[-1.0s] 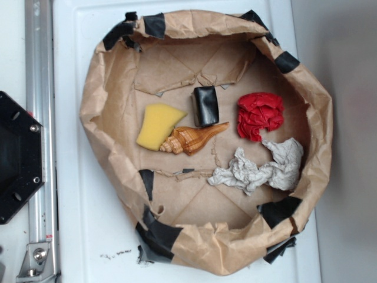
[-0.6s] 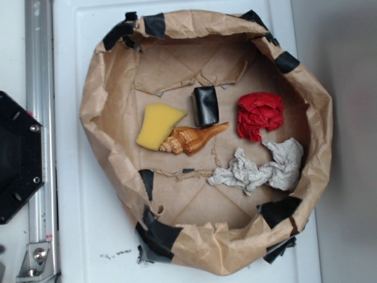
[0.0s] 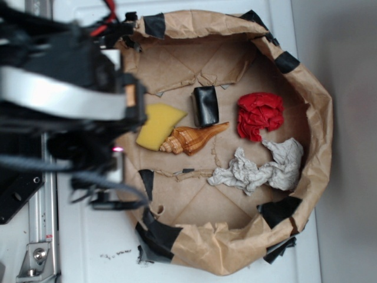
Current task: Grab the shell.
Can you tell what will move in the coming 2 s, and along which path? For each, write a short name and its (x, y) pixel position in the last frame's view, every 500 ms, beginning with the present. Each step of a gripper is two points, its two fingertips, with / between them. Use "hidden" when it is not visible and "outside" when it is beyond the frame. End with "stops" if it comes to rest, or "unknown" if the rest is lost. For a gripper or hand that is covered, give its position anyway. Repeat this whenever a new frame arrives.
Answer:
black robot gripper: (115, 165)/(112, 62) (184, 158)/(202, 75) (183, 176)/(204, 97) (185, 178)/(201, 104) (193, 180)/(201, 111)

